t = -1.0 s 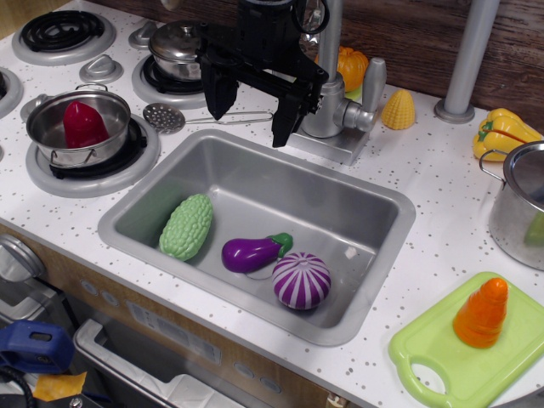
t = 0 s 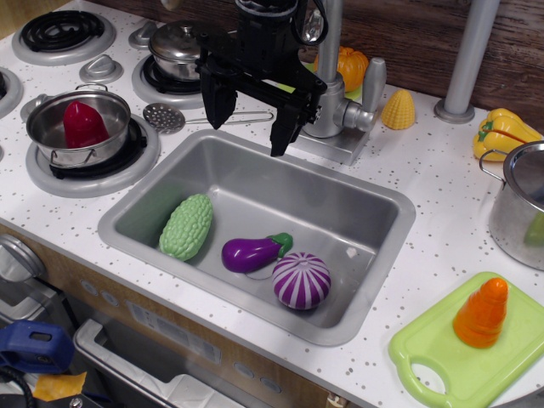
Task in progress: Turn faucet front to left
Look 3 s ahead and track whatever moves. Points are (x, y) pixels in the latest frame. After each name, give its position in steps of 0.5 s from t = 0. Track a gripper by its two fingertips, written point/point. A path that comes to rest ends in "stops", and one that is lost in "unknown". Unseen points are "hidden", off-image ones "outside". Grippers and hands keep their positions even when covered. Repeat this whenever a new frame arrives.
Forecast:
gray faucet spout: (313, 41) (313, 41) (313, 41) (306, 35) (299, 27) (296, 24) (293, 21)
black robot gripper: (216, 128)/(276, 156) (227, 101)/(286, 127) (246, 77)/(303, 100) (239, 67)/(272, 80) (218, 53)/(241, 64) (207, 48)/(222, 57) (195, 44)/(203, 49)

